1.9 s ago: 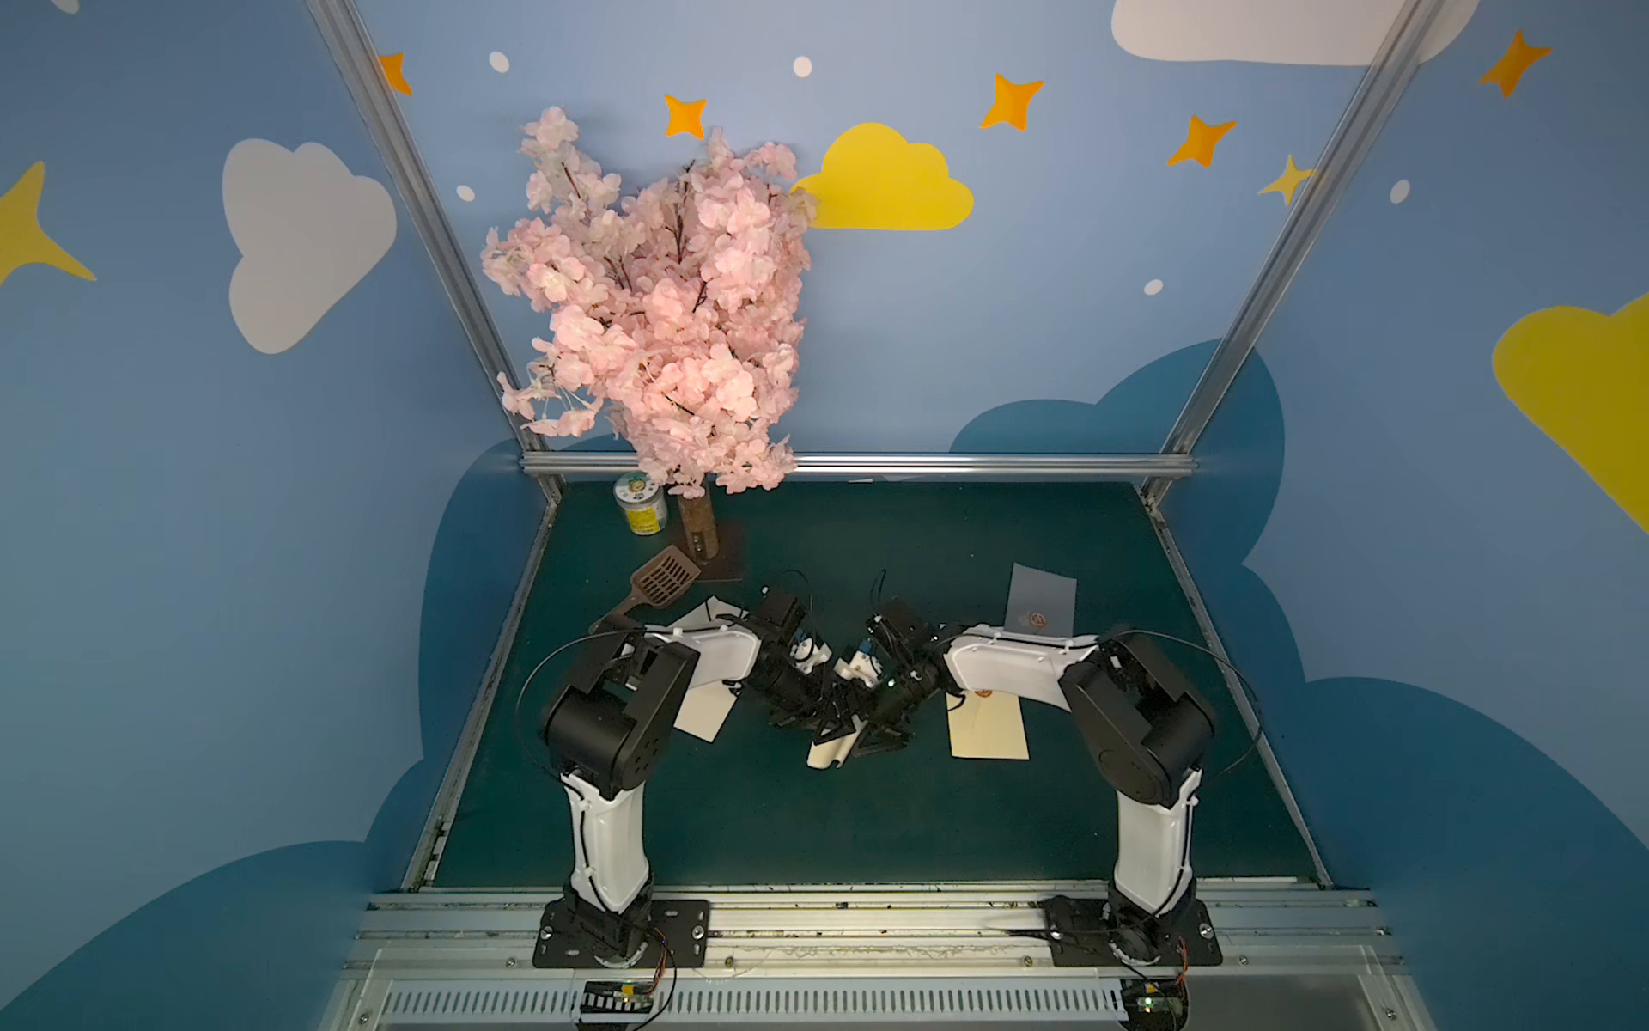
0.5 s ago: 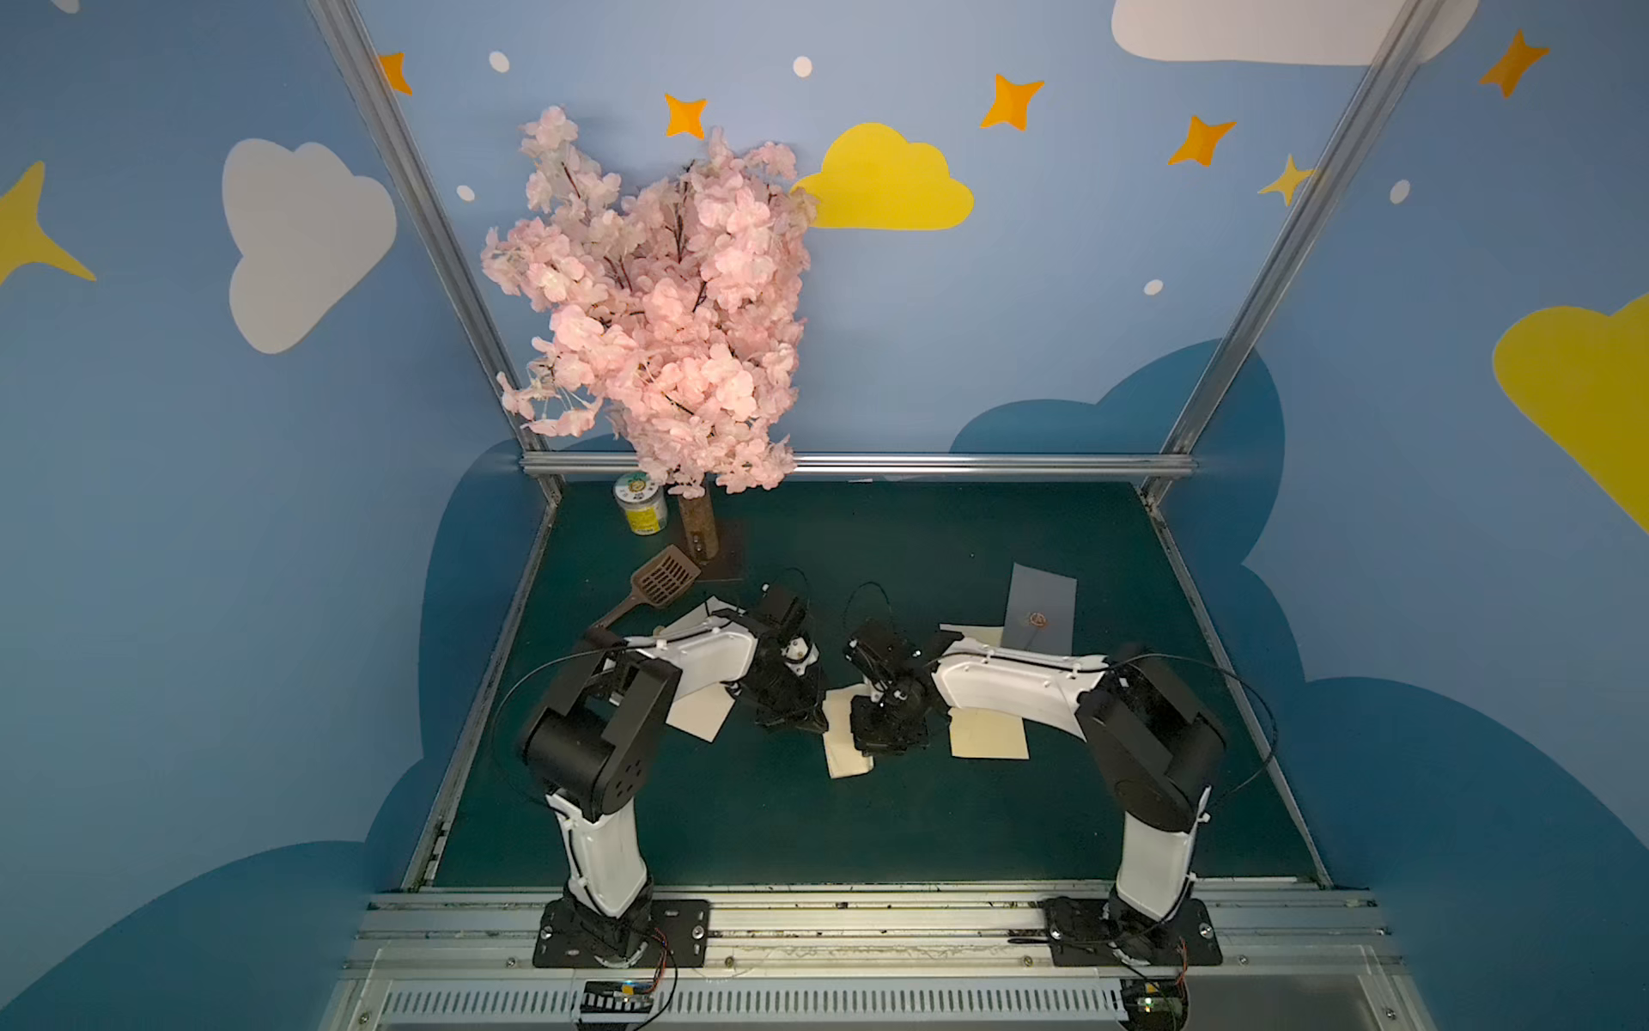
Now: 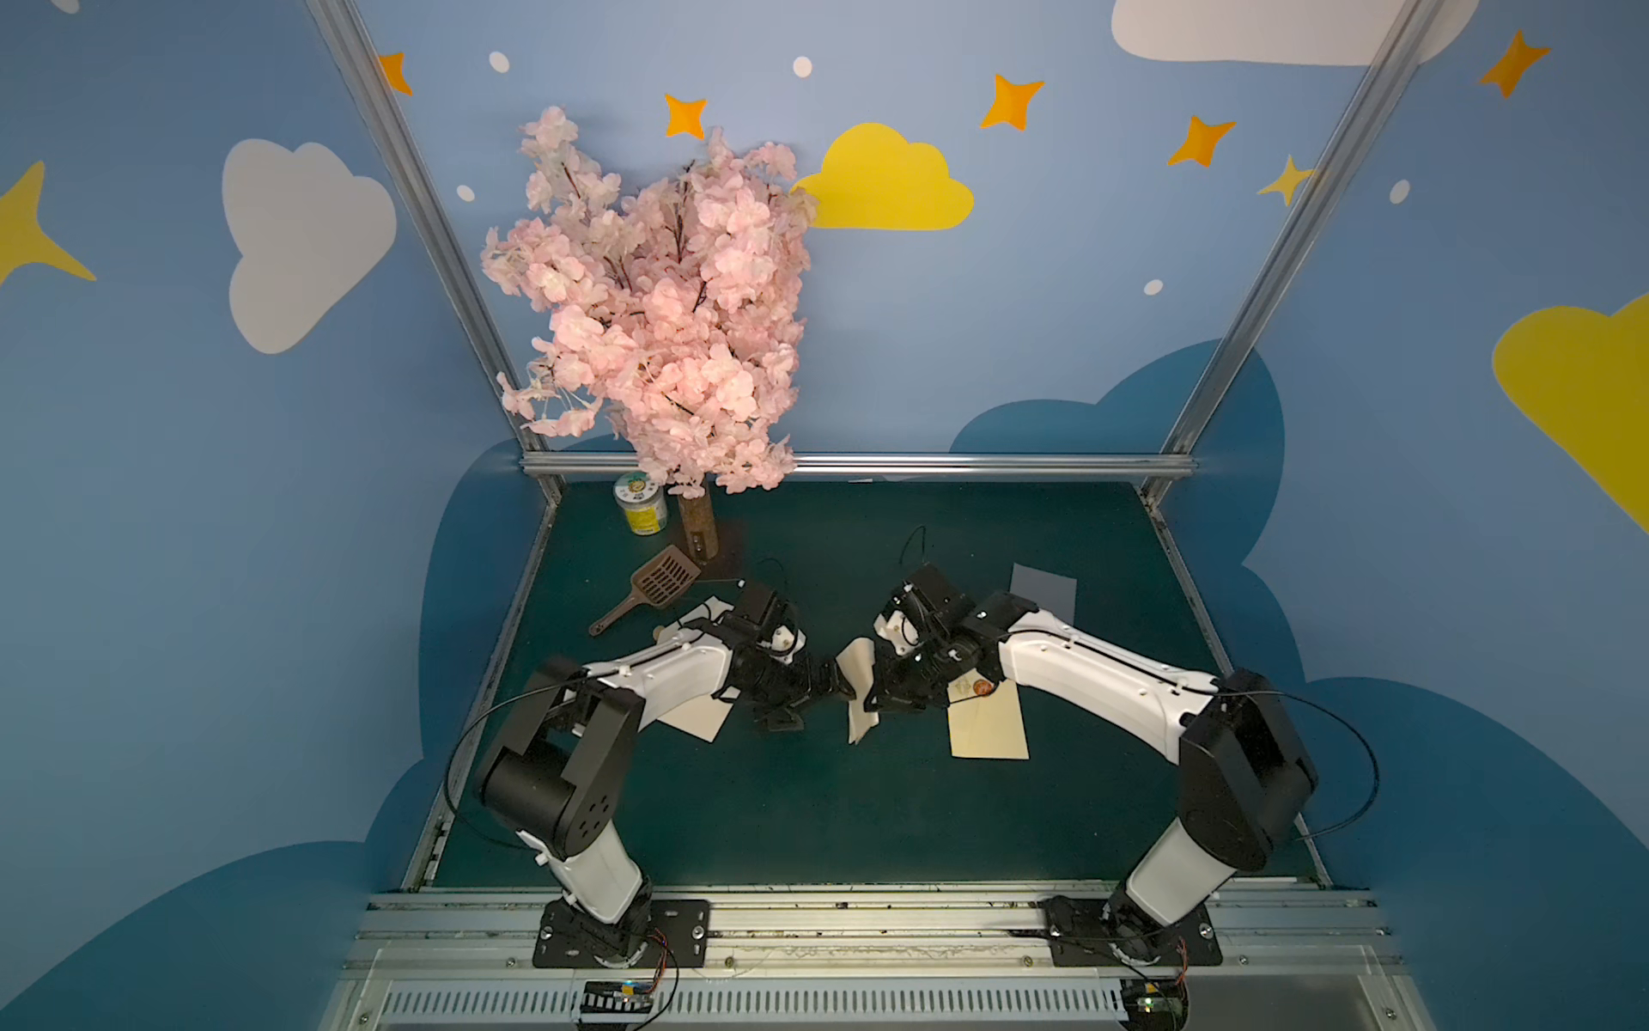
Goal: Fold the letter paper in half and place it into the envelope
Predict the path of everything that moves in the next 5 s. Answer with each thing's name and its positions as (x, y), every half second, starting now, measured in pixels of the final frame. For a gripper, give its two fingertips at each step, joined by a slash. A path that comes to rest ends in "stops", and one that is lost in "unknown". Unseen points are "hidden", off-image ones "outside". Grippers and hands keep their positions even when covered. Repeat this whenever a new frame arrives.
cream letter paper: (858, 688) (856, 675) (842, 683) (837, 675) (827, 647) (817, 644) (817, 657) (819, 662) (819, 647) (827, 660) (848, 650)
robot's left gripper: (806, 721)/(854, 696) (826, 697)/(853, 659) (851, 653)/(853, 646) (844, 642)/(844, 642) (820, 615)/(820, 615) (803, 617)/(803, 617) (809, 624)/(809, 624) (803, 632)/(803, 632) (801, 617)/(801, 617) (805, 639)/(805, 639) (796, 640)/(817, 600)
robot's right gripper: (867, 704)/(871, 705) (869, 693)/(873, 695) (862, 696)/(866, 698) (853, 681)/(893, 705) (836, 659)/(864, 698) (835, 638)/(849, 667) (843, 641)/(850, 656) (839, 633)/(862, 675) (826, 649)/(848, 695) (838, 648)/(843, 661) (869, 643)/(869, 643)

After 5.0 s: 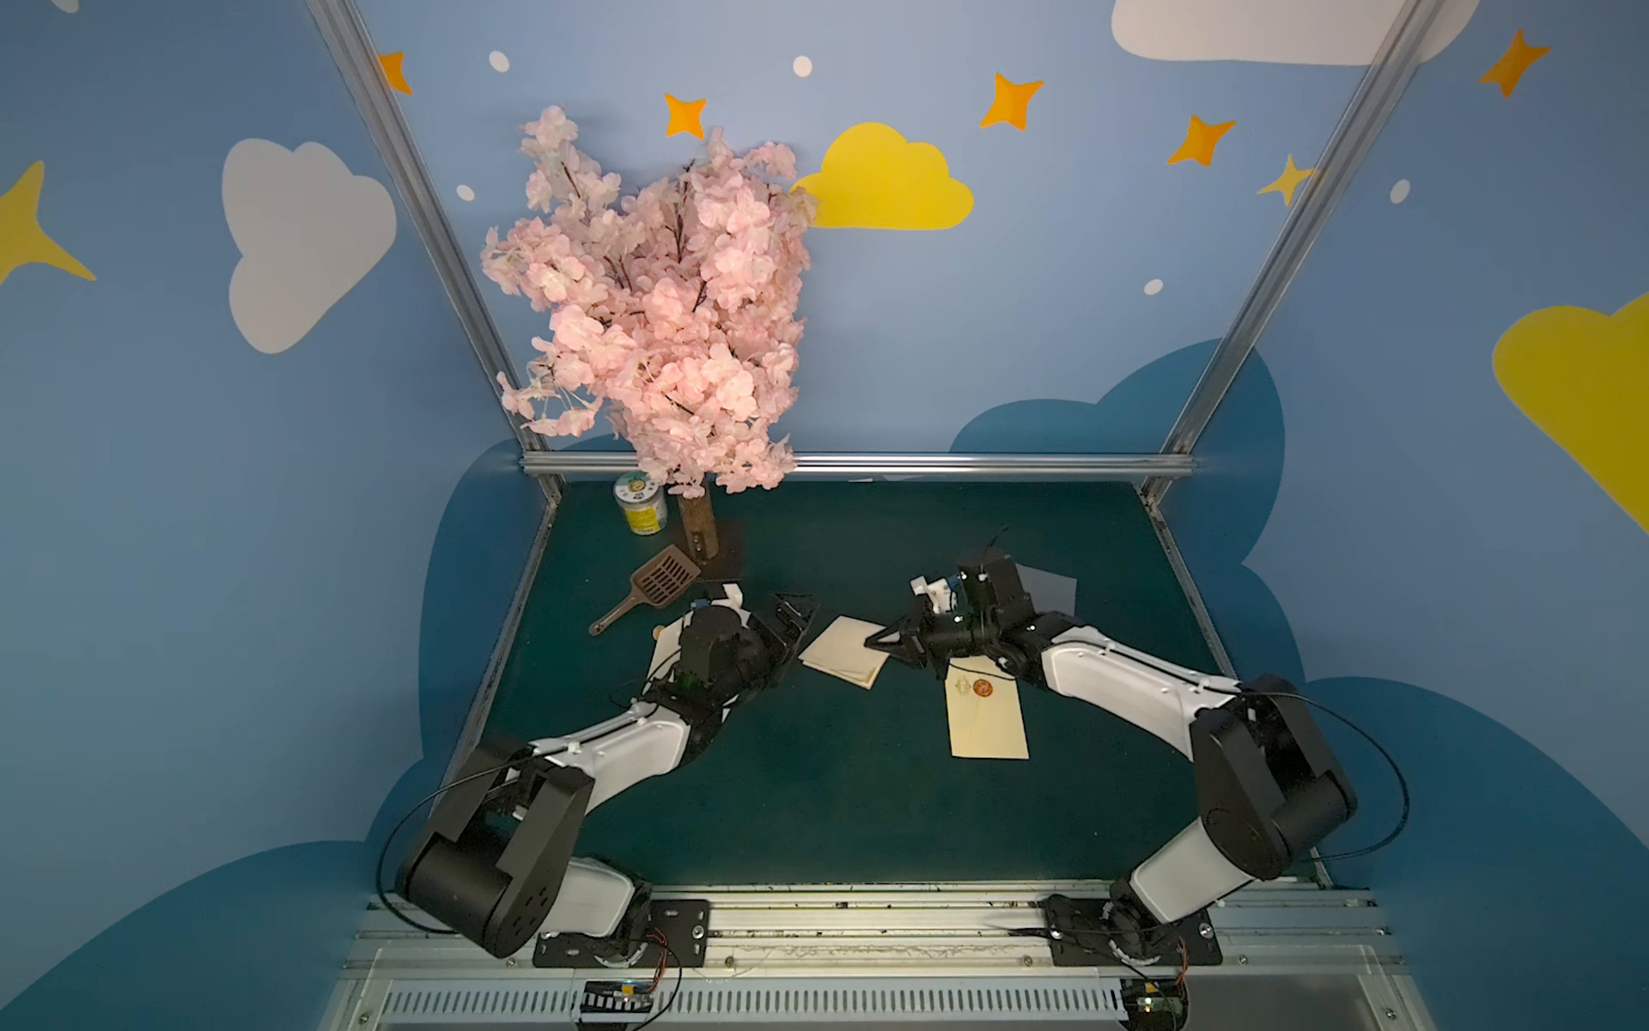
cream letter paper: (848, 650) (853, 673) (845, 670) (839, 668) (837, 661) (830, 645) (823, 632) (819, 638) (824, 648) (816, 645) (793, 646)
robot's left gripper: (796, 640)/(817, 600) (794, 640)/(823, 614) (826, 636)/(836, 623) (832, 632)/(833, 632) (832, 626)/(832, 626) (807, 605)/(807, 604) (787, 606)/(787, 606) (805, 622)/(809, 613) (813, 627)/(815, 622) (817, 630)/(817, 630) (795, 610)/(795, 610)
robot's right gripper: (869, 644)/(869, 644) (876, 662)/(876, 662) (866, 659)/(866, 659) (861, 657)/(861, 657) (851, 636)/(869, 669) (834, 619)/(845, 664) (824, 606)/(827, 618) (827, 623)/(827, 623) (827, 635)/(827, 635) (825, 624)/(825, 624) (815, 620)/(825, 642)

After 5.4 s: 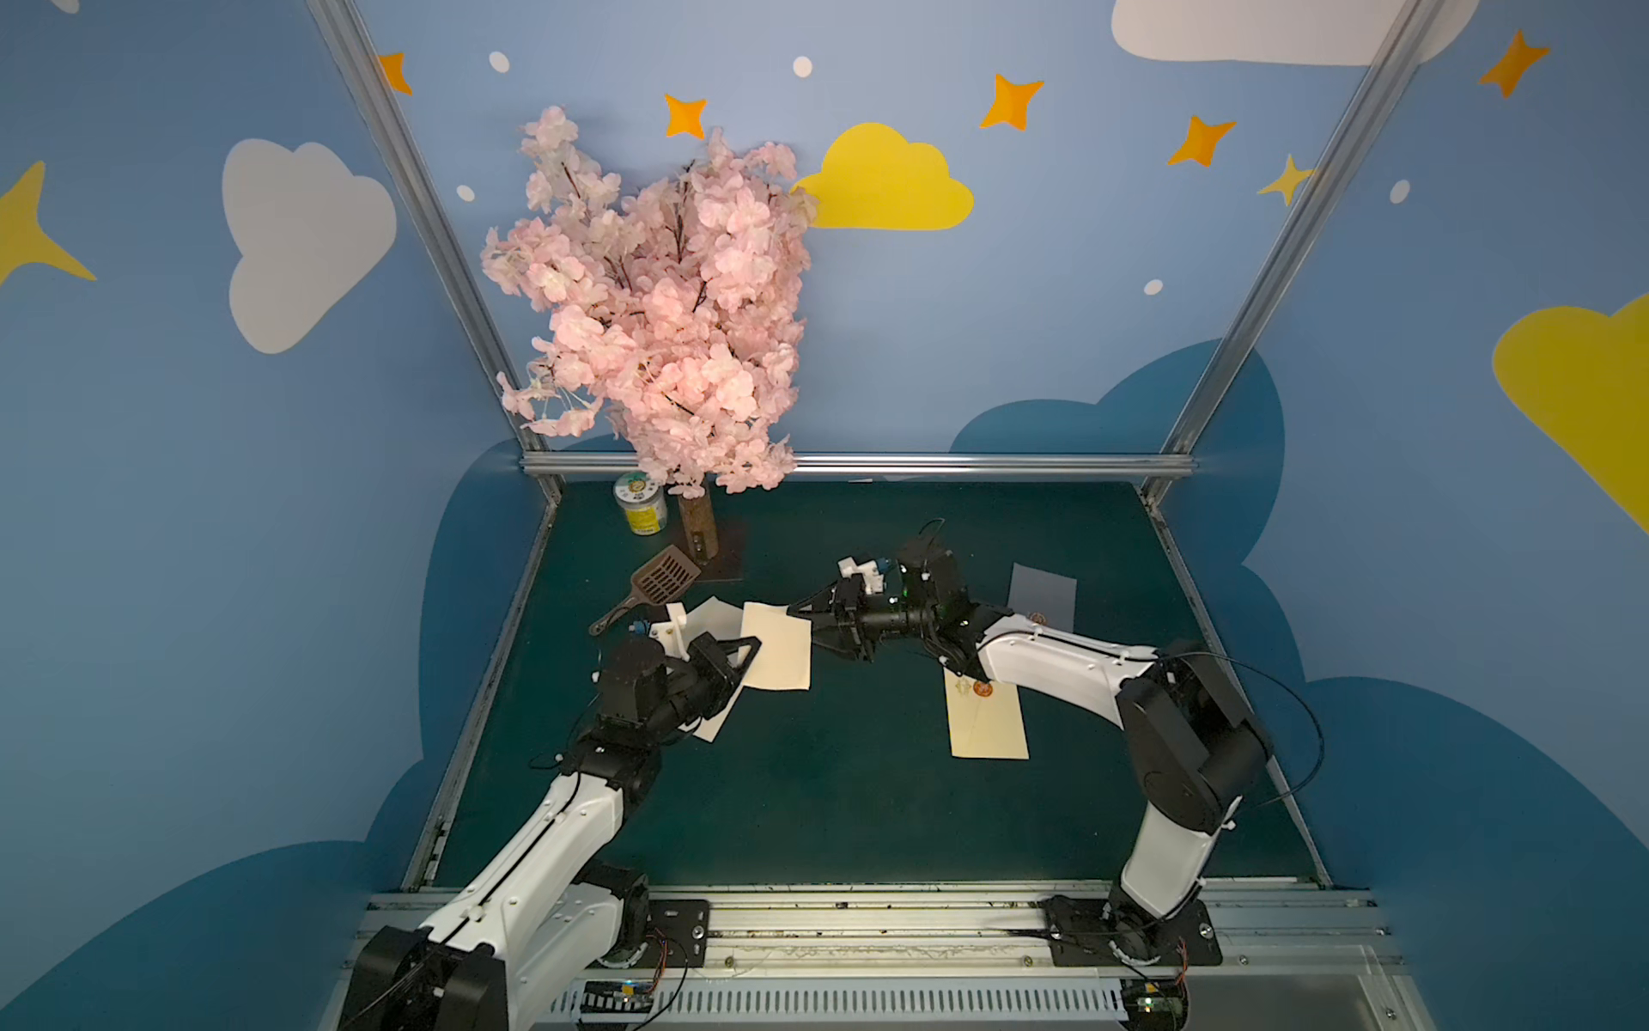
cream letter paper: (776, 647) (794, 626) (807, 634) (807, 626) (810, 631) (812, 638) (809, 641) (807, 644) (809, 647) (835, 639) (856, 637)
robot's left gripper: (759, 643)/(759, 643) (776, 617)/(777, 617) (791, 623)/(791, 623) (792, 619)/(793, 619) (792, 630)/(792, 630) (797, 633)/(797, 633) (798, 639)/(798, 639) (790, 641)/(790, 641) (772, 657)/(794, 619) (690, 650)/(736, 617) (642, 654)/(694, 632)
robot's right gripper: (792, 610)/(800, 631) (807, 624)/(824, 667) (800, 621)/(803, 654) (800, 631)/(803, 642) (802, 631)/(804, 639) (813, 632)/(815, 638) (808, 628)/(810, 635) (803, 632)/(803, 636) (809, 638)/(809, 638) (831, 634)/(831, 634) (850, 631)/(850, 631)

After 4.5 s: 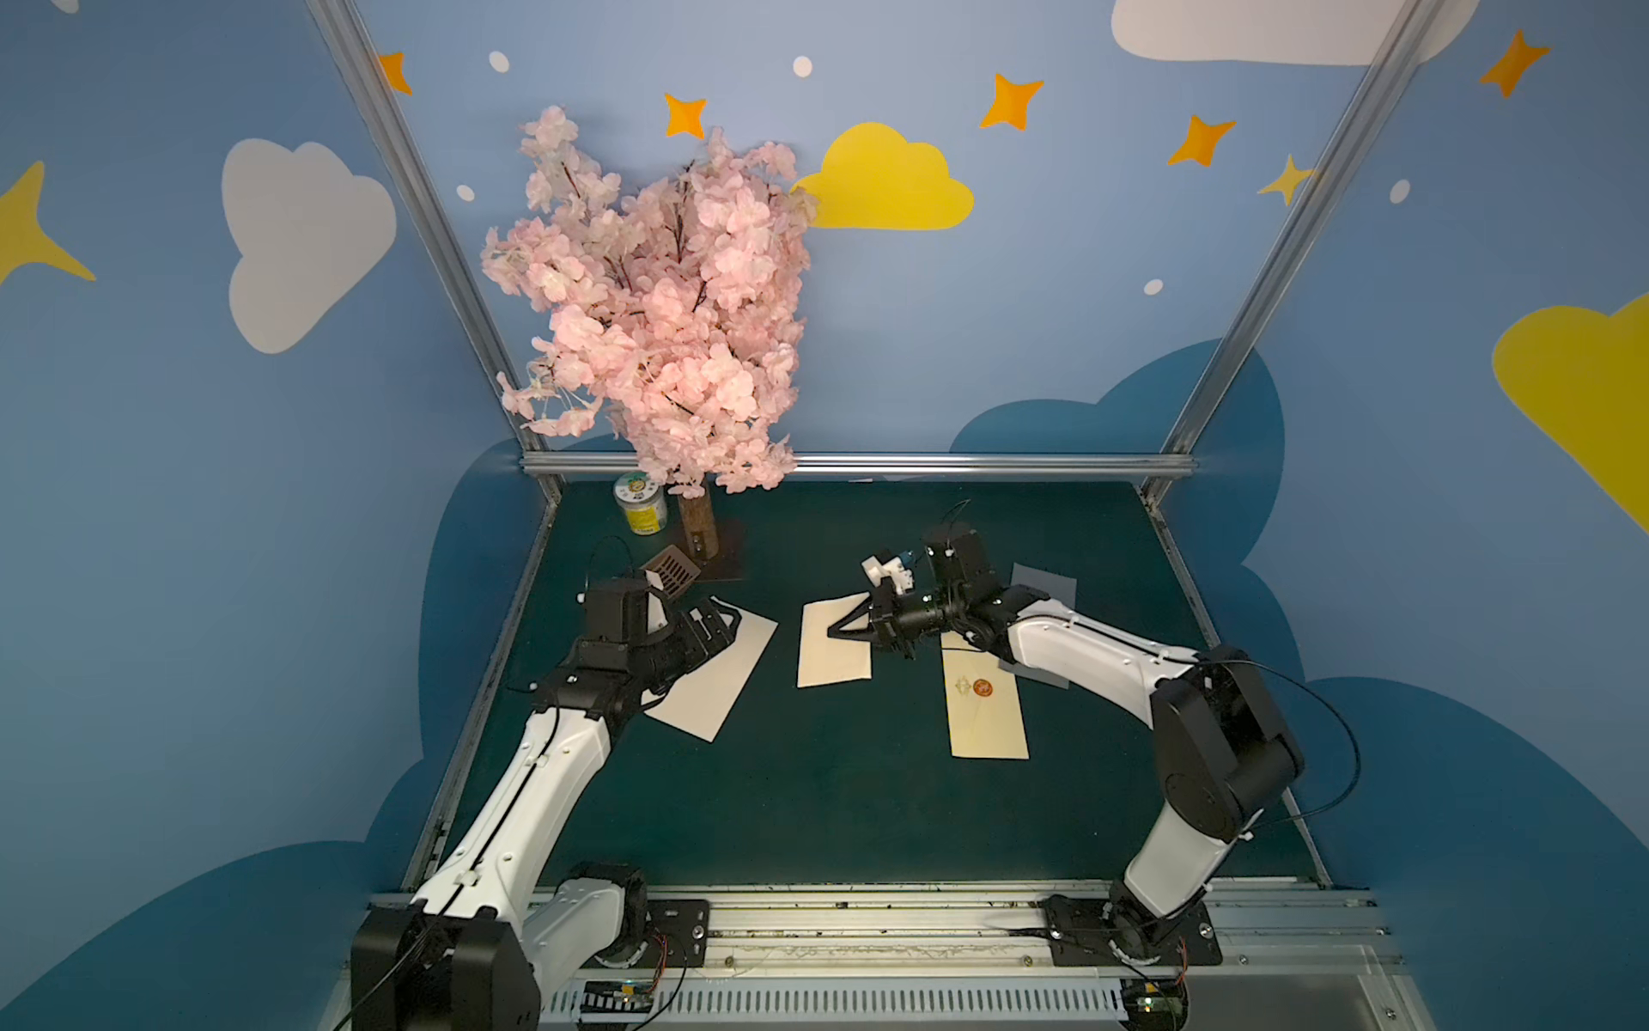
cream letter paper: (835, 639) (856, 637) (871, 629) (878, 622) (879, 614) (881, 620) (889, 619) (898, 649) (885, 663) (871, 661) (867, 663)
white envelope with gold seal: (709, 668) (709, 668) (709, 668) (709, 668) (711, 668) (716, 663) (753, 666) (802, 676) (835, 682) (855, 690) (875, 700)
robot's left gripper: (690, 650)/(736, 617) (642, 654)/(694, 632) (645, 644)/(685, 626) (663, 628)/(685, 617) (670, 636)/(685, 630) (679, 641)/(679, 641) (720, 626)/(720, 626) (781, 643)/(781, 643) (819, 635)/(819, 635) (841, 642)/(841, 642) (851, 659)/(851, 659)
robot's right gripper: (831, 634)/(831, 634) (850, 631)/(850, 631) (866, 622)/(866, 622) (875, 616)/(875, 616) (877, 605)/(877, 605) (879, 612)/(879, 612) (880, 614)/(880, 614) (891, 643)/(891, 643) (876, 646)/(876, 646) (856, 651)/(856, 651) (855, 647)/(855, 647)

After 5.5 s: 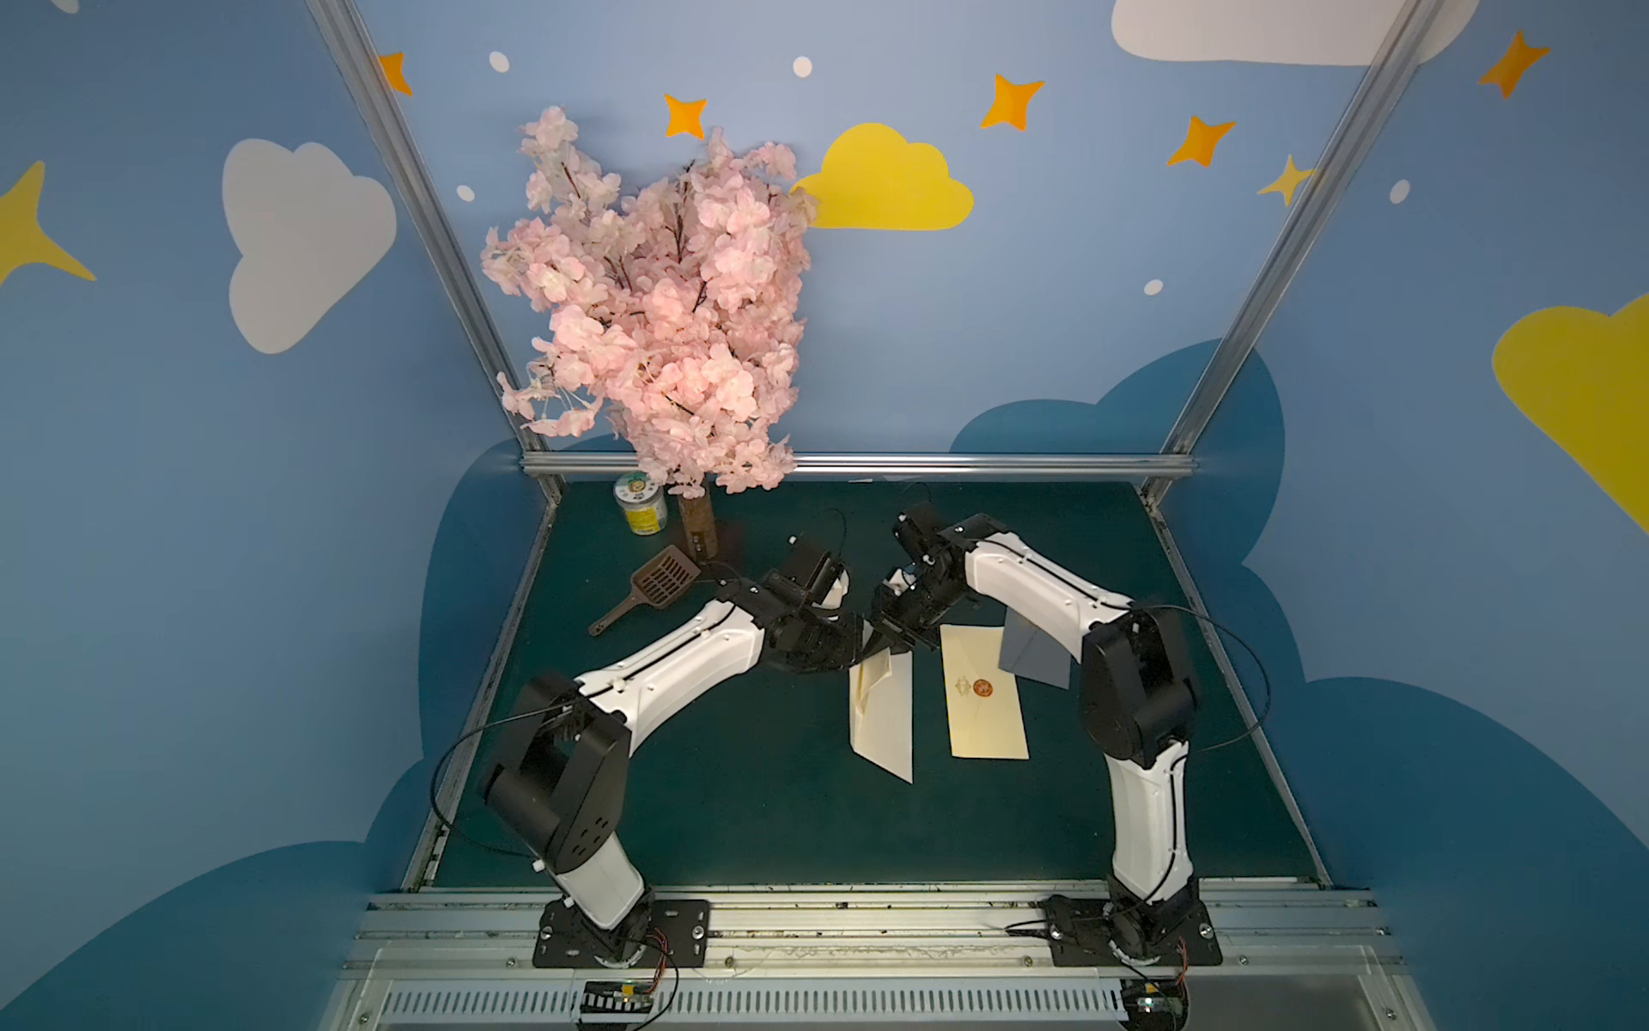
robot's right gripper: (864, 657)/(864, 657) (863, 673)/(863, 673) (864, 670)/(875, 675) (866, 669)/(882, 676) (867, 669)/(867, 670) (867, 681)/(867, 681) (863, 672)/(893, 684) (861, 676)/(910, 693) (858, 686)/(906, 701) stops

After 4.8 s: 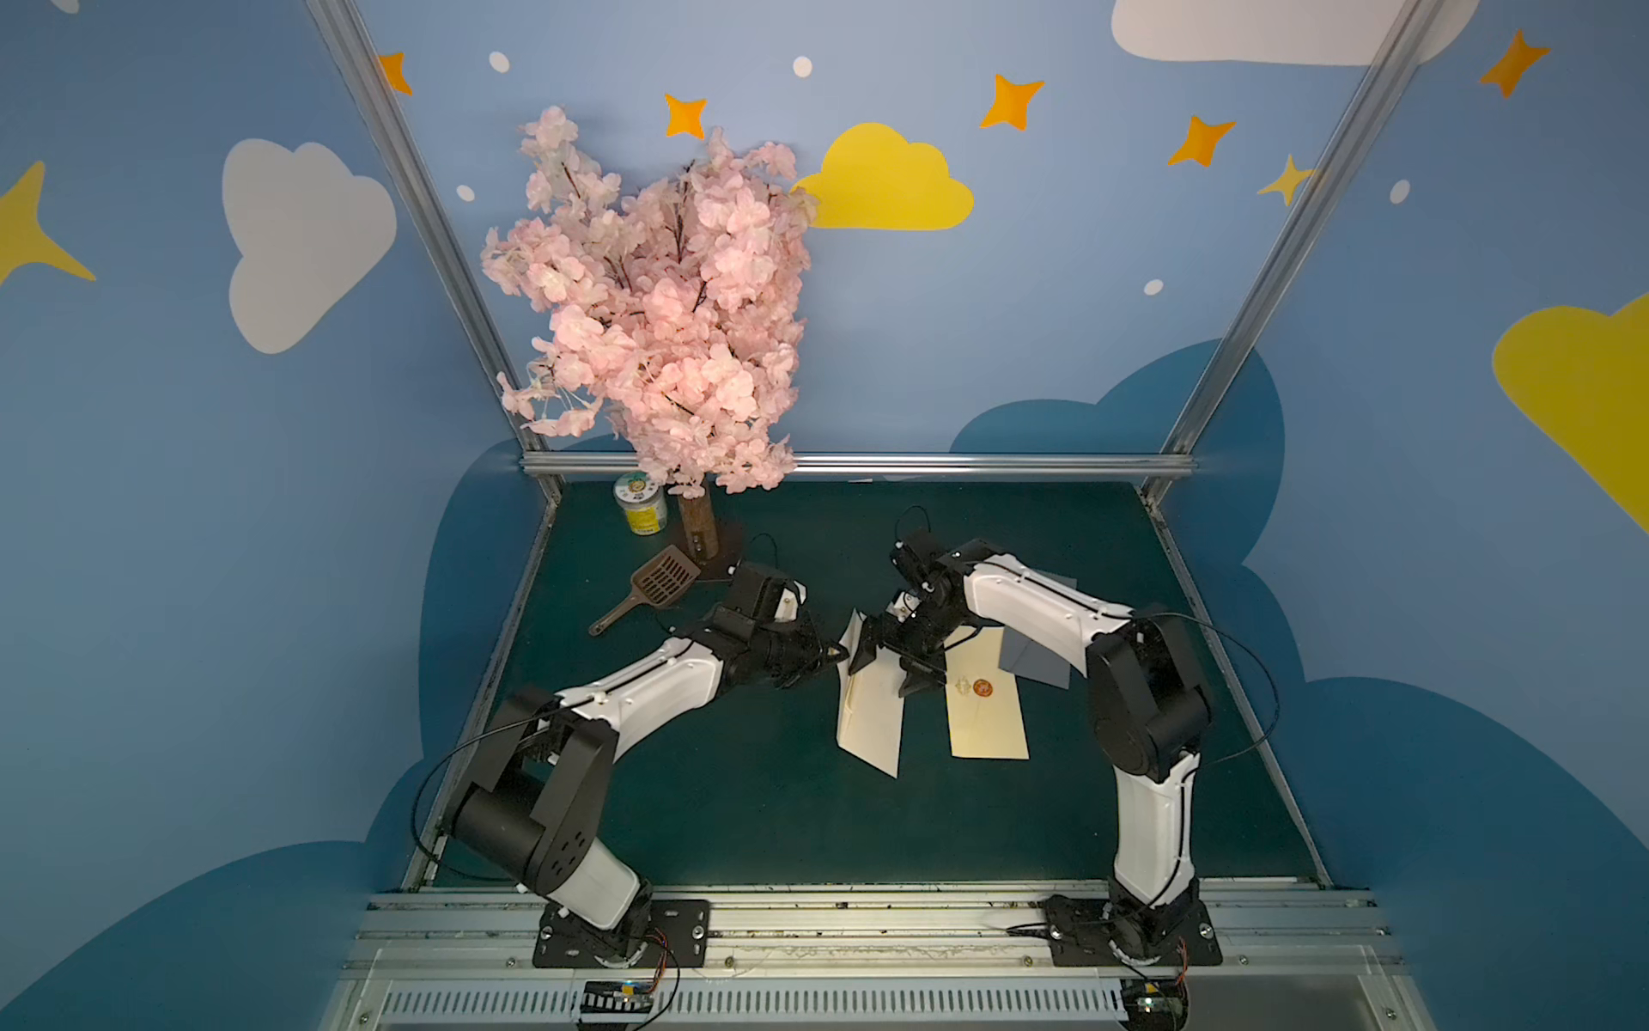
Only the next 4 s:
robot's left gripper: (848, 654)/(848, 654) (846, 653)/(846, 653) (829, 656)/(829, 656) (796, 686)/(825, 675) (742, 681)/(782, 667) (761, 705)/(761, 705) (819, 692)/(819, 692) (842, 708)/(842, 708) (852, 708)/(852, 708)

